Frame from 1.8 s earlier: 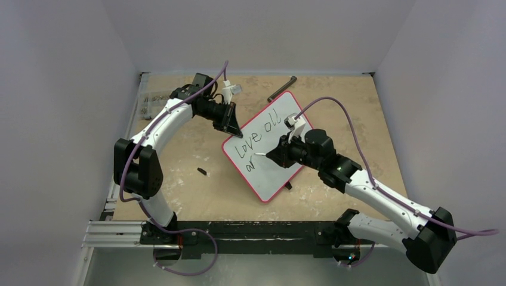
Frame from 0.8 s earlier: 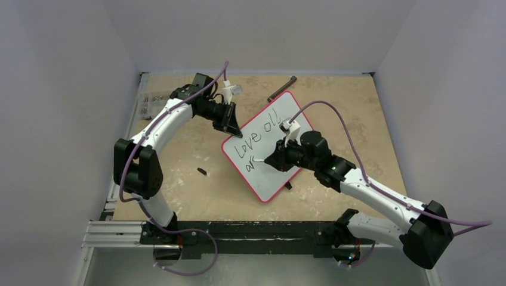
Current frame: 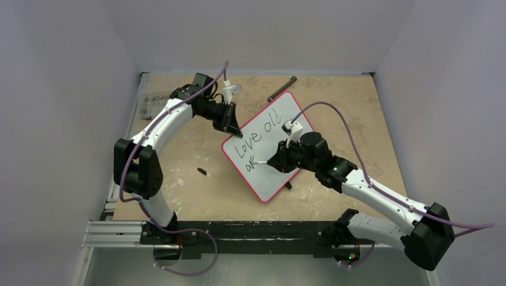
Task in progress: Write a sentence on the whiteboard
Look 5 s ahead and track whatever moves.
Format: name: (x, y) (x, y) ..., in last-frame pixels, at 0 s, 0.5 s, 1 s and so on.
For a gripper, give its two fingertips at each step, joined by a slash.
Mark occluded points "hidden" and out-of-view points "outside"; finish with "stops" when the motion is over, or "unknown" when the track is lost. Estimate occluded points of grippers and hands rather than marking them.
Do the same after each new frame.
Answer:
red-framed whiteboard: (274, 146) (274, 146) (274, 146) (274, 146) (274, 146) (274, 146) (269, 143) (267, 141) stops
white marker pen: (267, 163) (266, 159) (265, 157) (264, 156) (271, 155) (272, 155) (267, 155) (262, 153) (260, 151) (262, 149) (263, 147)
robot's right gripper: (269, 161)/(270, 161) (268, 156)/(268, 155) (267, 155)/(268, 155) (265, 153)/(266, 153) (273, 152)/(274, 152) (274, 155)/(274, 155) (270, 154)/(271, 153) (264, 151)/(264, 151) (262, 150)/(263, 150) (267, 157)/(267, 156) (264, 146)/(265, 146)

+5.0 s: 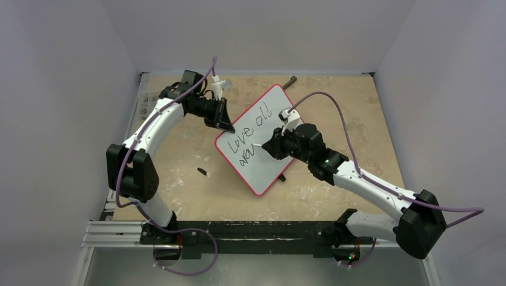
white marker pen: (263, 146) (263, 148) (267, 152) (266, 146) (266, 145) (269, 151) (266, 144) (270, 141) (274, 147) (277, 140) (278, 137)
robot's right gripper: (264, 145)/(264, 145) (266, 148)/(266, 148) (269, 153)/(269, 152) (268, 145)/(268, 145) (267, 144)/(267, 144) (270, 151)/(271, 151) (267, 142)/(267, 141) (271, 139)/(272, 139) (274, 148)/(275, 148) (277, 137)/(277, 137) (279, 136)/(279, 135)

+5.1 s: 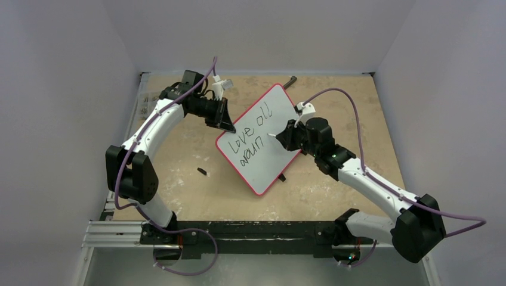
white marker pen: (277, 137) (277, 138) (276, 140) (275, 137) (274, 131) (275, 134) (278, 138) (281, 140) (279, 137) (273, 144) (268, 153)
robot's right gripper: (278, 136)/(278, 135) (274, 135)/(274, 135) (276, 143)/(276, 143) (277, 135)/(277, 135) (274, 128)/(275, 128) (275, 133)/(276, 133) (277, 140)/(278, 139) (281, 140)/(282, 140) (281, 136)/(281, 135) (270, 155)/(270, 154) (266, 161)/(266, 161)

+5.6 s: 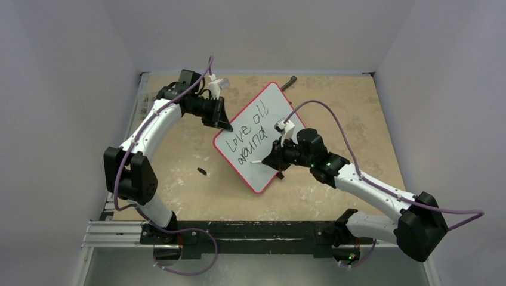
white marker pen: (262, 162) (262, 162) (264, 163) (263, 154) (265, 157) (267, 164) (265, 167) (257, 156) (263, 154) (269, 152) (269, 156)
robot's right gripper: (263, 161)/(264, 160) (262, 158)/(262, 157) (265, 162)/(266, 161) (265, 152)/(265, 152) (264, 152)/(265, 151) (268, 162)/(268, 162) (267, 171)/(267, 171) (259, 155)/(259, 155) (271, 151)/(271, 150) (269, 151)/(270, 150) (269, 155)/(270, 155)

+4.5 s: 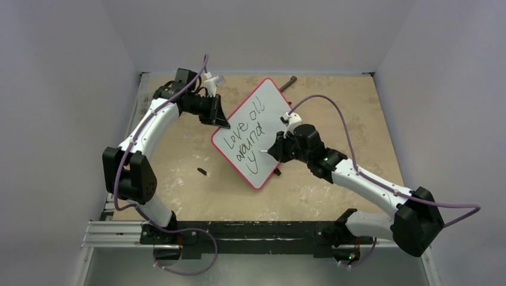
white marker pen: (269, 152) (269, 156) (270, 156) (270, 151) (270, 147) (272, 146) (273, 146) (273, 146) (276, 144) (278, 141) (276, 135)
robot's right gripper: (269, 151)/(270, 150) (269, 155)/(270, 155) (273, 156)/(274, 155) (271, 149)/(272, 149) (269, 147)/(270, 147) (276, 142)/(277, 142) (273, 142)/(273, 142) (272, 143)/(273, 143) (277, 149)/(278, 149) (277, 140)/(278, 140) (274, 131)/(274, 131)

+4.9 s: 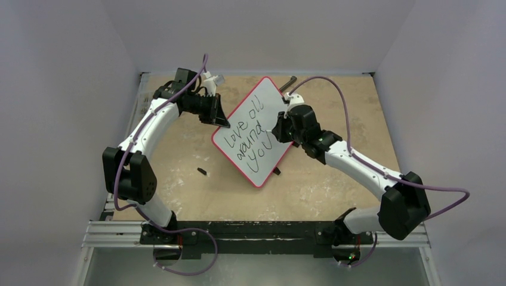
white marker pen: (274, 132) (280, 142) (282, 145) (285, 142) (287, 136) (286, 136) (285, 136) (285, 137) (284, 135) (284, 131) (284, 131)
robot's left gripper: (229, 125)/(229, 125) (229, 126)/(229, 126) (229, 125)/(229, 125) (229, 125)/(229, 125) (228, 126)/(228, 126) (226, 127)/(227, 127) (224, 127)/(228, 128) (221, 125)/(230, 126) (208, 121)/(220, 122) (174, 155)/(194, 145) (181, 168)/(196, 151)
robot's right gripper: (274, 131)/(274, 130) (278, 141)/(279, 141) (281, 144)/(281, 144) (285, 147)/(286, 147) (286, 134)/(287, 134) (286, 134)/(286, 134) (284, 135)/(285, 134) (284, 135)/(284, 135) (283, 132)/(284, 132) stops

